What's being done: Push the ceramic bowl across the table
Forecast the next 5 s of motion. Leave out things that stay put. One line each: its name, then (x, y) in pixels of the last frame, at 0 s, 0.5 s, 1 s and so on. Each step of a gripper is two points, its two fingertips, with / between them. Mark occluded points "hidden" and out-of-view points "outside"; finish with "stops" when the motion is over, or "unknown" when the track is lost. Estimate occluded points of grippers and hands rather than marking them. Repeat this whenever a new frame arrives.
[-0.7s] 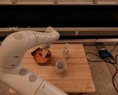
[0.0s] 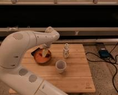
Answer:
orange ceramic bowl: (42, 56) (42, 56) (42, 56) (42, 56) (42, 56) (42, 56) (42, 56) (42, 56) (42, 56) (42, 59) (43, 64)
robot's right gripper: (43, 57)/(41, 47) (43, 57)/(41, 47) (43, 57)/(41, 47) (43, 57)/(41, 47) (43, 57)/(40, 47) (43, 58)/(40, 49) (42, 57)/(41, 54) (41, 58)/(41, 58) (40, 62)/(40, 62) (42, 66)/(42, 66) (43, 72)/(43, 71)

